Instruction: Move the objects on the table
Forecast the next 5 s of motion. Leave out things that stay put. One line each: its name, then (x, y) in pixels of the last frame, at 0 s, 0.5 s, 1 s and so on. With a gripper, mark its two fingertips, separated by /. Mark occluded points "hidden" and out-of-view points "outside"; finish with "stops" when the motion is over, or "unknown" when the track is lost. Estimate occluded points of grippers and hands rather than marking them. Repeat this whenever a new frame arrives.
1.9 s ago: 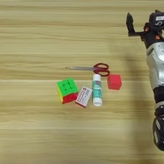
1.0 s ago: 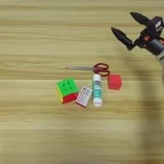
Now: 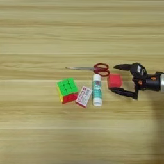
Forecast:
red cube block: (115, 82) (115, 82) (113, 74) (113, 63) (123, 50) (130, 54) (131, 60) (131, 63) stops
black robot gripper: (108, 88)/(113, 67) (108, 91)/(112, 74) (107, 82)/(112, 68) (108, 70)/(114, 59) (117, 55)/(125, 47) (124, 58)/(133, 51) (125, 64)/(134, 56) (122, 66)/(132, 57) (111, 61)/(123, 49) (100, 57)/(114, 42) (89, 76)/(99, 56)

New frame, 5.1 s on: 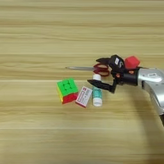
teal and white glue stick: (97, 90) (98, 90) (99, 90) (102, 87) (104, 84) (106, 81) (105, 82) (105, 83) (109, 65) (114, 66) (115, 66)
red and white staple box: (84, 97) (84, 97) (84, 97) (87, 98) (90, 99) (92, 99) stops
black robot gripper: (87, 80)/(96, 60) (88, 91)/(95, 71) (87, 92)/(94, 70) (92, 93)/(98, 73) (96, 94)/(103, 75) (100, 94)/(106, 78) (100, 91)/(105, 79) (101, 88)/(105, 79) (102, 69)/(108, 62) (108, 69)/(114, 63) (110, 68)/(116, 63)

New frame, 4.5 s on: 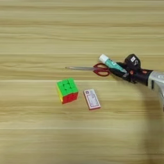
teal and white glue stick: (114, 66) (115, 66) (117, 67) (116, 67) (113, 68) (110, 69) stops
red-handled scissors: (90, 69) (89, 70) (89, 70) (88, 70) (87, 70) (85, 69) stops
black robot gripper: (108, 69)/(114, 63) (110, 68)/(116, 63) (111, 68)/(118, 64) (109, 66)/(119, 62) (104, 62)/(117, 58) (99, 57)/(115, 53) (89, 67)/(100, 55) (81, 80)/(86, 59) (76, 93)/(77, 69) (70, 95)/(70, 71) (66, 101)/(66, 76)

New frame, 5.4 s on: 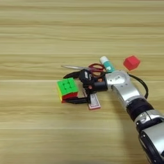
Rubik's cube: (67, 90) (64, 88) (65, 75) (65, 69) stops
red and white staple box: (92, 99) (92, 99) (92, 99) (92, 99) (92, 99) (92, 99) (92, 99) (92, 99) (93, 99) (95, 99) (97, 98)
black robot gripper: (64, 101)/(63, 78) (63, 95)/(64, 76) (62, 81)/(67, 66) (62, 78)/(69, 64) (58, 78)/(70, 61) (56, 71)/(68, 54) (60, 69)/(71, 50) (74, 79)/(82, 58) (82, 87)/(89, 67) (86, 93)/(91, 71) (90, 98)/(94, 76)

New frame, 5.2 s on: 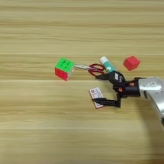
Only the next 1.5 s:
teal and white glue stick: (110, 69) (114, 67) (119, 66) (121, 65)
red and white staple box: (98, 98) (102, 95) (106, 93) (108, 91)
black robot gripper: (92, 100)/(95, 78) (94, 86)/(100, 66) (96, 73)/(104, 54) (98, 65)/(107, 47)

